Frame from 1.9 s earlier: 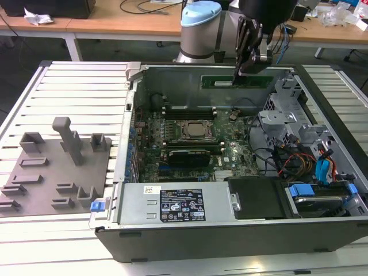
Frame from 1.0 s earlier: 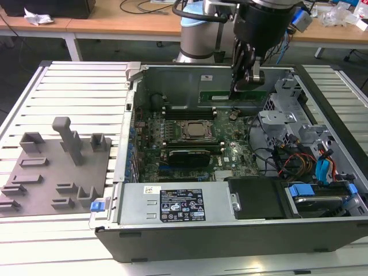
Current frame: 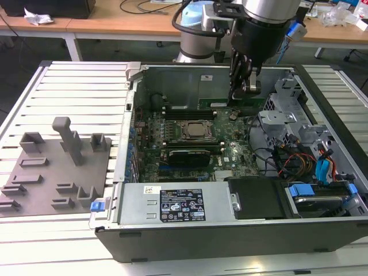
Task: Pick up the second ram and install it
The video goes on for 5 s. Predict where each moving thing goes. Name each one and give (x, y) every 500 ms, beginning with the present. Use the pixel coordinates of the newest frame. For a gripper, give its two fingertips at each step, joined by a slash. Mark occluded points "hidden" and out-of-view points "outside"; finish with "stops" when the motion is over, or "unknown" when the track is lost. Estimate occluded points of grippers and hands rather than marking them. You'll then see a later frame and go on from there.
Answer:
green RAM stick: (231, 104) (229, 109) (229, 111) (229, 112) (229, 112) (225, 112) (221, 113) (216, 116) (211, 117) (207, 119) (204, 120)
black robot gripper: (232, 106)/(231, 103) (231, 111)/(230, 108) (230, 113)/(230, 110) (230, 114)/(229, 110) (230, 114)/(229, 110) (226, 115)/(226, 111) (223, 116)/(222, 112) (217, 118)/(216, 115) (213, 120)/(212, 116) (208, 121)/(208, 118) (205, 123)/(204, 119)

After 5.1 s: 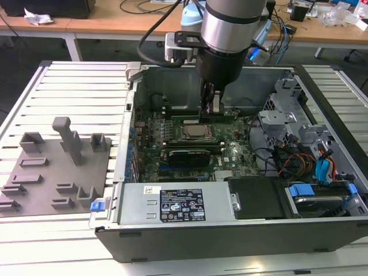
green RAM stick: (203, 121) (201, 122) (199, 124) (196, 125) (195, 127) (194, 128) (194, 128) (194, 130) (194, 132) (194, 134) (194, 135)
black robot gripper: (204, 123)/(204, 120) (203, 124)/(202, 121) (201, 126)/(200, 123) (198, 128)/(198, 124) (196, 129)/(196, 125) (195, 130)/(195, 126) (195, 131)/(195, 127) (195, 132)/(195, 129) (195, 134)/(195, 130) (195, 136)/(195, 132) (195, 137)/(195, 134)

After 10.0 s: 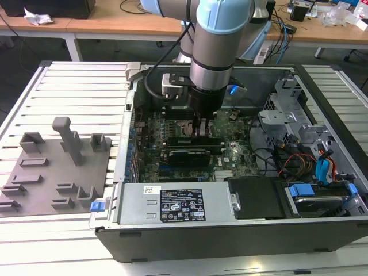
black robot gripper: (196, 143)/(196, 139) (197, 141)/(197, 135) (197, 139)/(197, 132) (201, 137)/(201, 131) (204, 135)/(204, 130) (208, 133)/(208, 129) (212, 131)/(211, 128) (217, 136)/(217, 134) (217, 140)/(216, 137) (206, 138)/(206, 135) (194, 138)/(194, 135)

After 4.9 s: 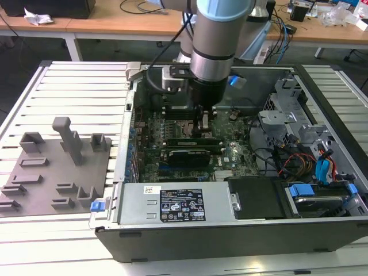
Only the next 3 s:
black robot gripper: (197, 137)/(197, 135) (181, 139)/(181, 136) (175, 139)/(175, 136) (175, 139)/(175, 136) (186, 138)/(186, 135) (195, 136)/(195, 134) (197, 129)/(197, 126)

